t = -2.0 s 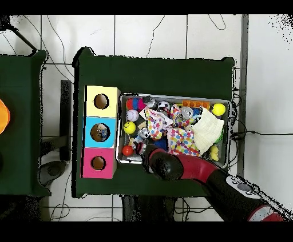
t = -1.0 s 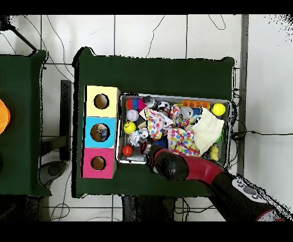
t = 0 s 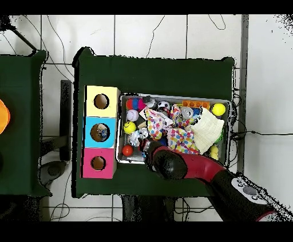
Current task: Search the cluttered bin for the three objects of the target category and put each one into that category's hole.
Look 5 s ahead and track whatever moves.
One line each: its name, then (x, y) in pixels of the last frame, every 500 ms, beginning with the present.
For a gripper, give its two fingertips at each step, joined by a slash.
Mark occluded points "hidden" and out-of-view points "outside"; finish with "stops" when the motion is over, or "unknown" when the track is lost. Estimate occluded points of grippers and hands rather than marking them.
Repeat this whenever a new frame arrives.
gripper: (143, 139)/(151, 142) (141, 144)/(148, 146) (145, 147)/(152, 150) (144, 149)/(150, 154) (141, 154)/(147, 159) (142, 153)/(147, 158) (139, 149)/(144, 155) (133, 149)/(139, 154) (134, 146)/(139, 151) (133, 144)/(138, 149) (128, 143)/(133, 148)

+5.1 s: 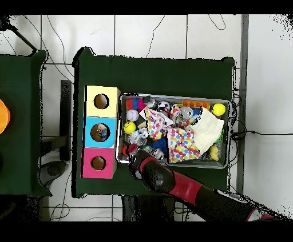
gripper: (127, 143)/(132, 148) (124, 142)/(129, 148) (121, 142)/(125, 147) (120, 141)/(124, 146) (125, 140)/(130, 146) (131, 140)/(135, 146) (136, 139)/(140, 145) (137, 139)/(141, 145) (138, 137)/(142, 143) (142, 139)/(145, 145) (145, 139)/(148, 145)

